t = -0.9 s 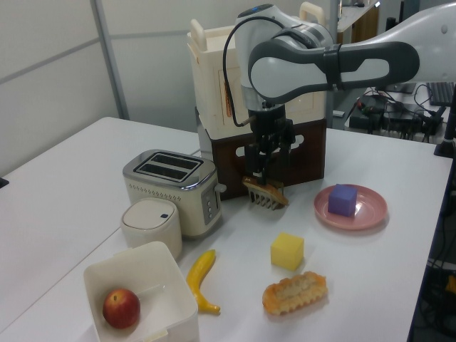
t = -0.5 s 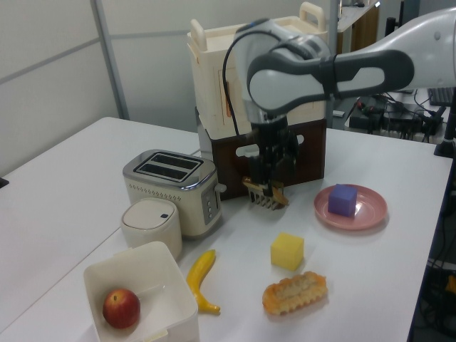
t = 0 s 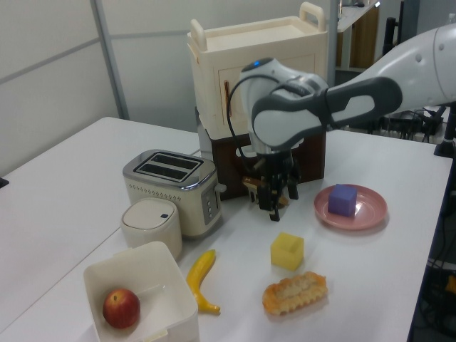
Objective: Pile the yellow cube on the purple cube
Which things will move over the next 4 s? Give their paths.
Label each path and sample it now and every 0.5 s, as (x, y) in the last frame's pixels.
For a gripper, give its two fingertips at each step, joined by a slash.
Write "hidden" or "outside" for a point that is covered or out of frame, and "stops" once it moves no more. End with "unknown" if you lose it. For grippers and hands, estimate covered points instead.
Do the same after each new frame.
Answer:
yellow cube: (287, 251) (287, 251) (286, 249) (282, 220) (319, 173) (339, 170) (344, 180) (346, 181) (348, 181)
gripper: (293, 199)/(276, 219) (297, 222)/(282, 243) (296, 237)/(283, 258) (288, 212)/(279, 224) (326, 165)/(317, 174) (346, 164)/(338, 173) (352, 174)/(344, 183) (354, 163)/(341, 178) (322, 148)/(307, 162)

